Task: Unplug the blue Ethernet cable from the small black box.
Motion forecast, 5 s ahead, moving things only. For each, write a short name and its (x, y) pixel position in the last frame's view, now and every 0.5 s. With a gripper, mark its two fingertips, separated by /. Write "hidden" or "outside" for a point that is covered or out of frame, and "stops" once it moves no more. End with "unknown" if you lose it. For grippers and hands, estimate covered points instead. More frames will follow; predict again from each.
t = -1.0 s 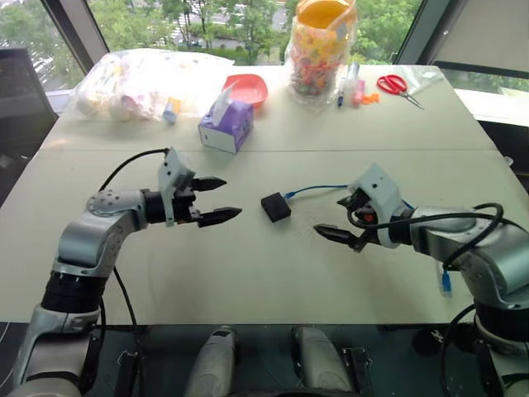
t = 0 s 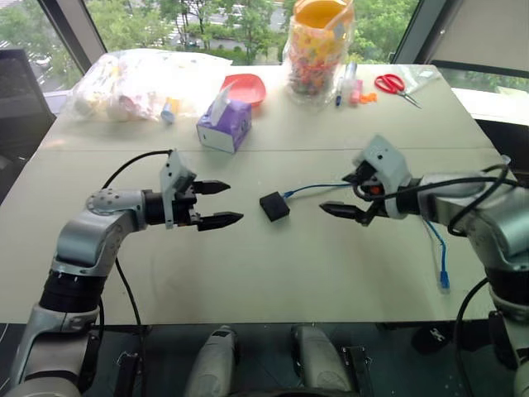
small black box: (274, 207) (269, 203) (263, 199) (263, 198) (268, 191) (261, 189) (265, 186) (260, 182) (253, 184) (246, 186) (240, 198)
blue Ethernet cable: (388, 203) (385, 205) (381, 207) (382, 210) (390, 208) (385, 208) (388, 204) (385, 203) (380, 204) (374, 210) (370, 216)
left gripper: (231, 187)/(244, 215) (229, 187)/(243, 216) (226, 188)/(242, 218) (225, 189)/(241, 219) (237, 169)/(253, 196) (247, 174)/(257, 194) (249, 178)/(254, 185) (247, 170)/(262, 194) (262, 175)/(268, 184) (255, 179)/(260, 186) (249, 191)/(255, 199)
right gripper: (341, 178)/(319, 205) (318, 179)/(302, 199) (293, 186)/(285, 196) (283, 194)/(280, 197) (288, 180)/(288, 184) (283, 175)/(282, 180) (286, 171)/(285, 176) (283, 168)/(282, 174) (276, 169)/(275, 175) (276, 168)/(264, 207) (276, 178)/(262, 199)

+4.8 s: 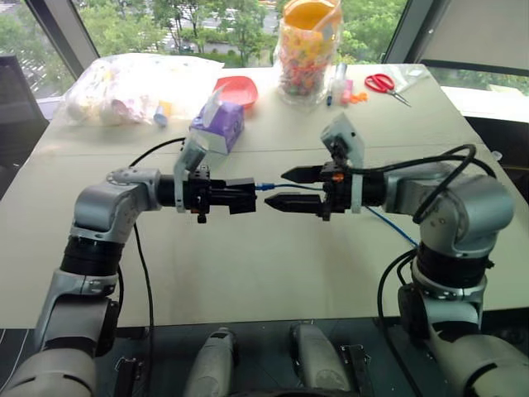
small black box: (241, 196) (239, 200) (241, 203) (242, 203) (242, 205) (242, 207) (245, 210) (232, 207) (250, 192) (255, 193) (261, 195)
blue Ethernet cable: (370, 215) (370, 217) (372, 218) (373, 219) (374, 222) (375, 225) (379, 228) (422, 245) (406, 243) (411, 247) (416, 250)
left gripper: (250, 189)/(256, 198) (248, 194)/(254, 202) (250, 197)/(256, 206) (251, 197)/(257, 206) (251, 199)/(257, 208) (251, 201)/(257, 211) (254, 204)/(260, 213) (243, 200)/(248, 210) (259, 185)/(264, 195) (255, 183)/(263, 200) (250, 181)/(263, 206)
right gripper: (281, 175)/(264, 200) (269, 183)/(260, 197) (264, 193)/(260, 198) (266, 190)/(257, 207) (266, 192)/(257, 208) (264, 198)/(259, 206) (268, 200)/(263, 208) (305, 197)/(301, 203) (301, 178)/(298, 181) (314, 185)/(302, 198) (328, 191)/(306, 215)

